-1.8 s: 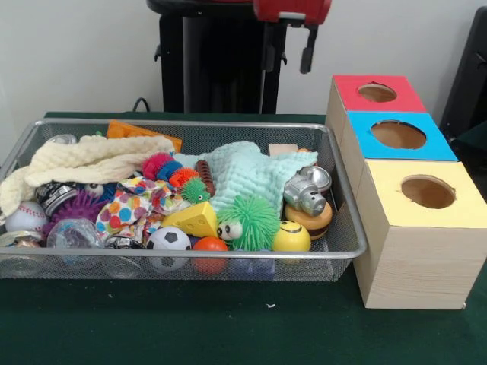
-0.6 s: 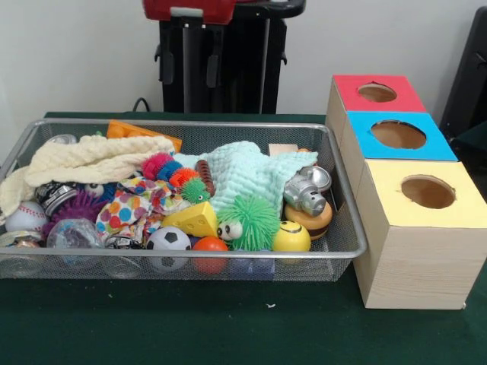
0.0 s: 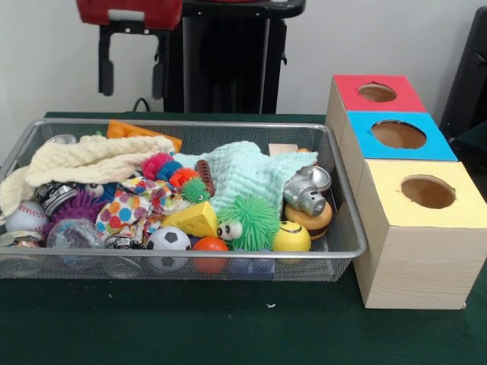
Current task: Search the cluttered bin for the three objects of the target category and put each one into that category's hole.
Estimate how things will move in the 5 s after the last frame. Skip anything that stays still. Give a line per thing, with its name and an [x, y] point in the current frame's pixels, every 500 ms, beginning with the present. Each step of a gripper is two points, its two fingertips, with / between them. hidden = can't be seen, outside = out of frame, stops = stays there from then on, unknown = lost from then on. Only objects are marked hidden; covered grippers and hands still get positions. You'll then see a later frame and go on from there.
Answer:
gripper: [150, 95]/[111, 93] [104, 124]/[63, 122] [93, 160]/[51, 160] [117, 195]/[81, 198] [129, 210]/[96, 214] [127, 208]/[93, 212] [115, 203]/[79, 206] [103, 204]/[66, 206] [83, 214]/[45, 216] [69, 224]/[30, 225] [73, 236]/[35, 237]

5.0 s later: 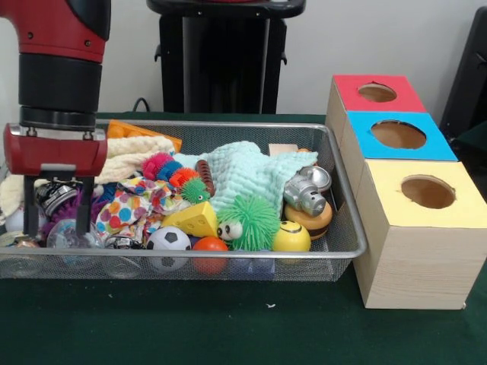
gripper: [73, 236]/[35, 237] [87, 233]/[51, 236] [98, 223]/[63, 227] [110, 222]/[76, 226] [104, 225]/[69, 229] [97, 225]/[62, 228] [108, 227]/[74, 231] [103, 226]/[69, 230] [85, 223]/[50, 227] [82, 225]/[48, 228] [99, 233]/[67, 237]

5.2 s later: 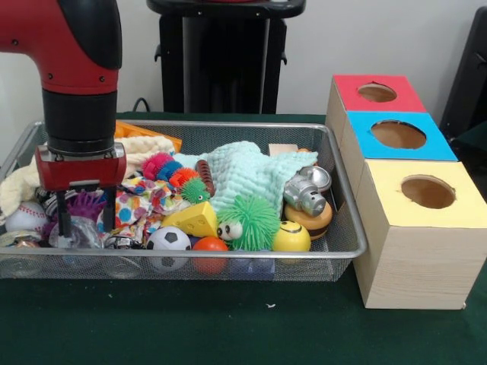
crushed clear plastic bottle: [76, 240] [77, 240] [78, 238] [80, 237] [78, 237] [75, 237] [70, 237] [70, 236] [70, 236] [66, 233] [61, 227]
gripper: [101, 234]/[69, 238] [102, 233]/[70, 238] [105, 233]/[74, 237] [108, 232]/[77, 237] [107, 232]/[77, 236] [103, 233]/[73, 237] [93, 232]/[62, 236] [80, 233]/[69, 235] [79, 233]/[69, 235] [75, 232]/[65, 233] [69, 226]/[59, 227]

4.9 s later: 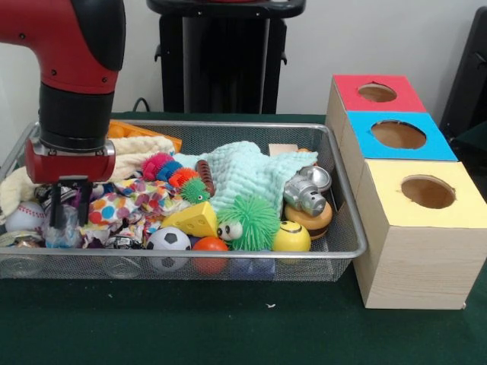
crushed clear plastic bottle: [62, 229] [57, 224] [54, 221] [52, 211] [48, 183] [48, 152] [71, 138] [102, 132] [126, 128] [139, 124] [162, 116]
crumpled polka-dot paper: [131, 205] [129, 205] [127, 205] [125, 201] [124, 190] [124, 176] [136, 168] [150, 165] [162, 163] [166, 160] [174, 157]
gripper: [71, 228]/[61, 229] [65, 223]/[55, 224] [62, 220]/[52, 221] [60, 213]/[50, 213] [55, 189]/[43, 190] [54, 153]/[42, 153] [73, 133]/[61, 133] [100, 127]/[89, 127] [129, 122]/[119, 123] [142, 119]/[132, 120] [162, 112]/[152, 114]

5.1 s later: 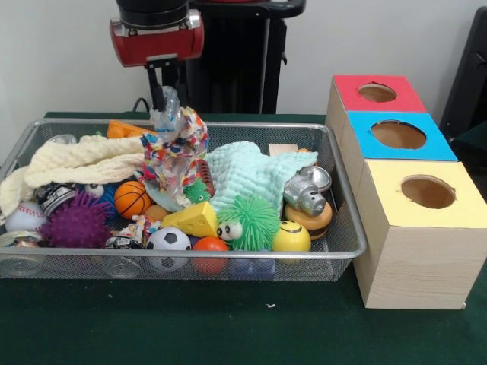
crushed clear plastic bottle: [167, 114] [207, 111] [246, 117] [293, 124] [342, 125] [373, 125] [376, 126] [358, 129] [356, 118] [361, 111] [370, 107]
crumpled polka-dot paper: [176, 157] [194, 157] [217, 158] [247, 162] [293, 164] [312, 167] [312, 162] [309, 157] [311, 149] [313, 144] [320, 140]
gripper: [172, 109]/[162, 111] [209, 104]/[199, 106] [247, 110]/[238, 112] [288, 115]/[280, 118] [338, 117]/[332, 120] [378, 114]/[374, 118] [380, 117]/[375, 121] [361, 121]/[355, 125] [352, 110]/[345, 115] [363, 103]/[356, 107] [369, 97]/[362, 102]

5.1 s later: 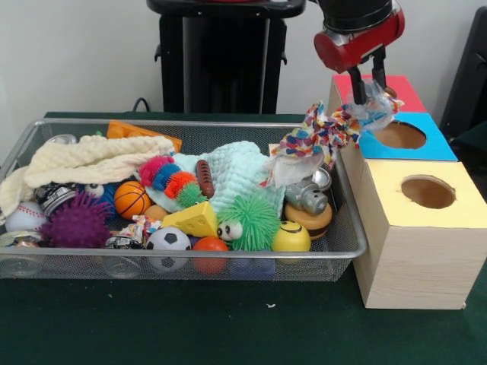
crushed clear plastic bottle: [371, 106] [377, 103] [380, 101] [387, 105] [394, 111] hidden hidden hidden hidden hidden hidden
crumpled polka-dot paper: [320, 140] [326, 134] [331, 125] [335, 123] [335, 126] [331, 128] [331, 128] [323, 129] [306, 133] stops
gripper: [372, 97]/[364, 102] [379, 94]/[372, 99] [383, 92]/[375, 97] [387, 94]/[380, 99] [407, 105]/[391, 117] [416, 108]/[393, 124] [420, 104]/[397, 120] [388, 98]/[367, 112] [336, 108]/[323, 116] [322, 118]/[322, 118] [334, 114]/[315, 124]

